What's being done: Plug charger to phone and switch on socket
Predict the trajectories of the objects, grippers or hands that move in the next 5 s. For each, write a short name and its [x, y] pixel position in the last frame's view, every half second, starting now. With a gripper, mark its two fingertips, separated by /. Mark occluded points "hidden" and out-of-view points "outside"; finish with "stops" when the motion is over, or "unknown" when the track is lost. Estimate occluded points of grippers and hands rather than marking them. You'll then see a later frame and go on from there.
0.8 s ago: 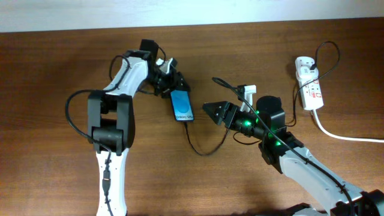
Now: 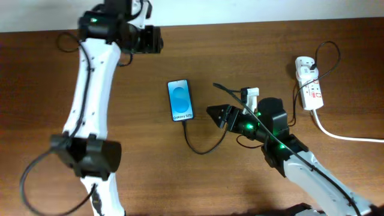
robot's left gripper: [145, 48]/[162, 47] [135, 46]/[165, 45] stops
robot's right gripper: [208, 109]/[220, 112] [273, 95]/[297, 103] [337, 86]/[351, 102] [325, 75]/[341, 88] [319, 81]/[335, 93] [315, 81]/[332, 92] [311, 82]/[328, 92] [313, 82]/[332, 95] [318, 77]/[336, 91] [314, 80]/[331, 94] [338, 78]/[359, 100]

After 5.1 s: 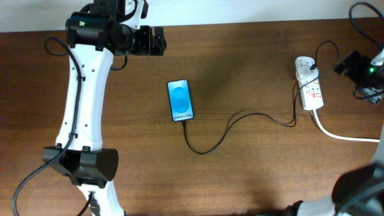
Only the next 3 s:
robot's left gripper: [135, 46]/[165, 45] [135, 46]/[165, 45] [135, 46]/[165, 45] [135, 46]/[165, 45] [135, 46]/[165, 45] [120, 82]/[151, 88] [105, 127]/[138, 135]
robot's right gripper: [335, 68]/[359, 89] [274, 91]/[307, 90] [274, 120]/[310, 113] [263, 132]/[294, 126] stops

